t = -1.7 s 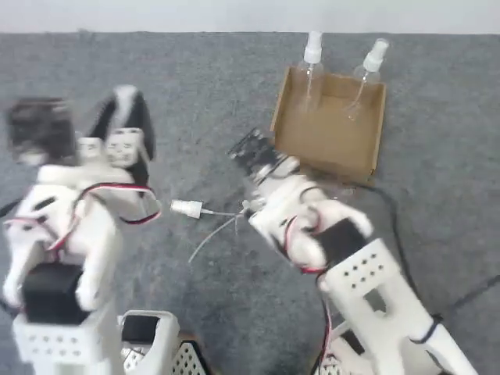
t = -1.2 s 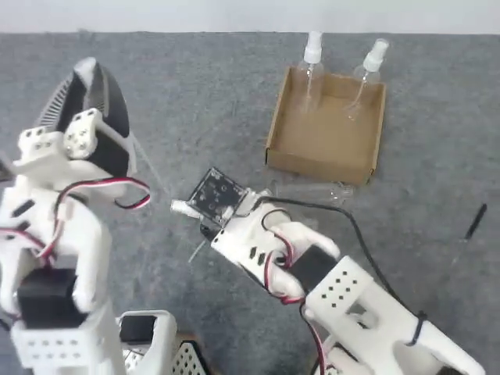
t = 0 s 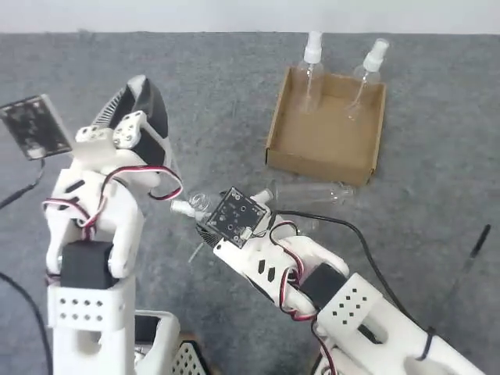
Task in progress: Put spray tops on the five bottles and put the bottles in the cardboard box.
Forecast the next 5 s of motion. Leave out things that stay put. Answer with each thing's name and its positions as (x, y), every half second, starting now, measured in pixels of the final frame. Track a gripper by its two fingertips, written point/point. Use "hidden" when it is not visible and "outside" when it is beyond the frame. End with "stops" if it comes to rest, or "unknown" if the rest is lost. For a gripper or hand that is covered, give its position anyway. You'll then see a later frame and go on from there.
white spray top with tube: (151, 112) (175, 128) (194, 153) (205, 178) (205, 182) (206, 187) (212, 177) (219, 132) (220, 100) (242, 126) (306, 109)
clear plastic bottle: (220, 224) (221, 225) (225, 226) (230, 226) (229, 226) (229, 225) (233, 213) (236, 170) (233, 138) (248, 161) (307, 144)
left gripper: (127, 84)/(147, 77) (153, 102)/(173, 96) (174, 128)/(193, 124) (188, 153)/(206, 152) (185, 152)/(206, 153) (182, 152)/(206, 153) (162, 151)/(188, 151) (161, 164)/(196, 168) (195, 176)/(245, 191) (199, 174)/(247, 192) (199, 177)/(240, 189)
right gripper: (196, 225)/(223, 193) (197, 226)/(224, 194) (202, 226)/(230, 197) (207, 225)/(237, 200) (206, 223)/(236, 199) (204, 221)/(235, 197) (208, 208)/(240, 186) (211, 163)/(245, 145) (209, 132)/(242, 117) (218, 147)/(254, 135) (282, 132)/(318, 124)

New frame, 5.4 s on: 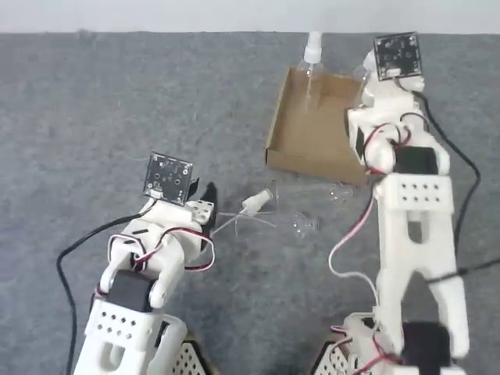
white spray top with tube: (372, 78) (341, 86) (319, 83) (311, 80) (309, 81) stops
clear plastic bottle: (367, 111) (336, 113) (316, 110) (308, 109) stops
right gripper: (347, 108)/(383, 103) (318, 103)/(353, 99) (299, 98)/(333, 94) (293, 98)/(325, 94) (291, 100)/(323, 95) (291, 100)/(323, 95) (290, 101)/(323, 96) (289, 102)/(324, 96) (289, 102)/(327, 96) (289, 102)/(329, 96) (295, 98)/(337, 92)

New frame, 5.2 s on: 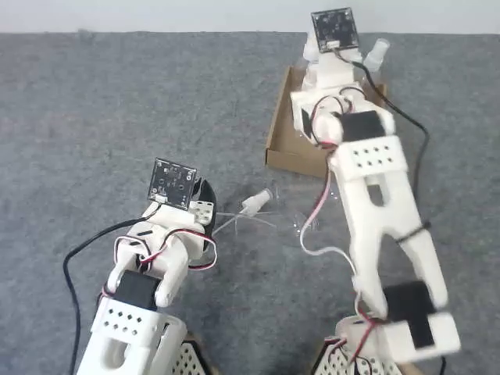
clear plastic bottle: (312, 193) (313, 194) (314, 194) (323, 200) (337, 208) (430, 223) hidden hidden hidden (455, 227) (453, 227)
clear plastic bottle: (275, 224) (275, 224) (275, 224) (275, 228) (274, 235) (277, 226) stops
left gripper: (201, 177)/(205, 179) (197, 177)/(202, 178) (193, 176)/(198, 178) (191, 176)/(196, 177) (191, 176)/(195, 177) (191, 176)/(195, 177) (191, 176)/(195, 177) (191, 176)/(195, 177) (185, 189)/(192, 191) (173, 199)/(183, 200) (162, 203)/(175, 205)
right gripper: (298, 96)/(340, 90) (301, 142)/(332, 128) (305, 188)/(324, 166) (320, 211)/(332, 186) (344, 218)/(352, 194) (420, 227)/(438, 210) (437, 232)/(462, 222) (434, 237)/(456, 222) (431, 246)/(455, 228) stops

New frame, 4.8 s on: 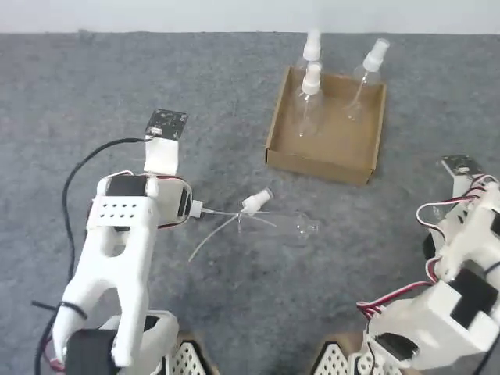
white spray top with tube: (197, 209) (197, 209) (206, 191) (209, 185) (205, 192) (201, 200) (198, 208) (194, 215) (188, 204) (183, 208) (181, 214)
clear plastic bottle: (277, 226) (277, 226) (277, 225) (277, 225) (274, 227) (270, 228) (269, 226) (267, 223) stops
left gripper: (160, 202)/(173, 203) (164, 205)/(178, 207) (163, 182)/(180, 182) (173, 178)/(192, 171) (183, 184)/(202, 174) (187, 188)/(206, 182) (188, 193)/(208, 192) (190, 197)/(209, 202) (184, 183)/(203, 189) (176, 185)/(195, 189) (173, 190)/(192, 194)
right gripper: (429, 249)/(455, 231) (429, 249)/(455, 231) (429, 249)/(455, 231) (427, 248)/(454, 230) (426, 247)/(452, 229) (426, 247)/(452, 229) (426, 247)/(452, 229) (426, 247)/(452, 229) (426, 247)/(452, 229) (435, 218)/(462, 203) (428, 222)/(454, 205)

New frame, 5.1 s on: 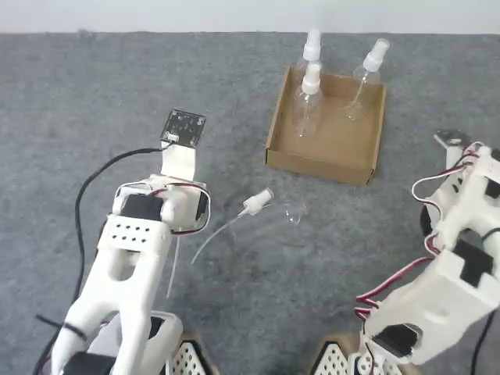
white spray top with tube: (180, 215) (179, 207) (172, 188) (136, 144) (114, 112) (144, 120) (159, 128) (172, 143) (195, 164) (215, 183) (220, 189)
clear plastic bottle: hidden hidden hidden (274, 210) (233, 225) (228, 228) (226, 229) (226, 230) (230, 223) (234, 218) (236, 223)
left gripper: (173, 191)/(191, 195) (172, 182)/(191, 184) (164, 161)/(185, 162) (121, 119)/(147, 115) (82, 91)/(113, 78) (117, 97)/(145, 85) (135, 103)/(162, 92) (152, 119)/(179, 111) (173, 130)/(201, 127) (185, 138)/(214, 138) (171, 141)/(200, 140)
right gripper: (425, 224)/(452, 208) (421, 206)/(449, 191) (367, 199)/(395, 183) (255, 216)/(280, 191) (207, 228)/(235, 201) (201, 229)/(230, 201) (199, 229)/(229, 202) (200, 230)/(230, 202) (205, 222)/(237, 198) (210, 215)/(243, 194) (211, 215)/(244, 194)

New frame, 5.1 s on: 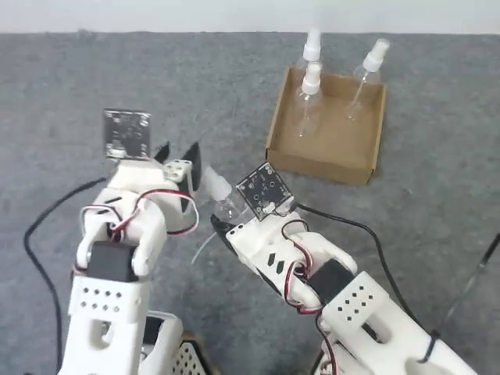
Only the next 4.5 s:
white spray top with tube: (221, 190) (220, 190) (227, 185) (256, 166) (263, 164) (263, 159) (257, 142) (250, 118) (238, 119) (237, 135)
clear plastic bottle: (237, 224) (235, 224) (241, 219) (267, 200) (271, 198) (272, 194) (267, 178) (260, 157) (250, 158) (250, 172)
left gripper: (169, 141)/(198, 141) (178, 145)/(201, 145) (159, 155)/(182, 154) (175, 171)/(196, 173) (187, 173)/(209, 176) (187, 173)/(209, 176) (188, 173)/(212, 177) (190, 174)/(231, 185) (201, 181)/(256, 206) (207, 184)/(265, 219)
right gripper: (212, 215)/(245, 194) (210, 215)/(243, 194) (216, 208)/(250, 190) (242, 189)/(278, 175) (248, 187)/(283, 173) (249, 184)/(283, 169) (242, 169)/(279, 154) (236, 148)/(273, 134) (226, 151)/(262, 135) (227, 168)/(261, 150)

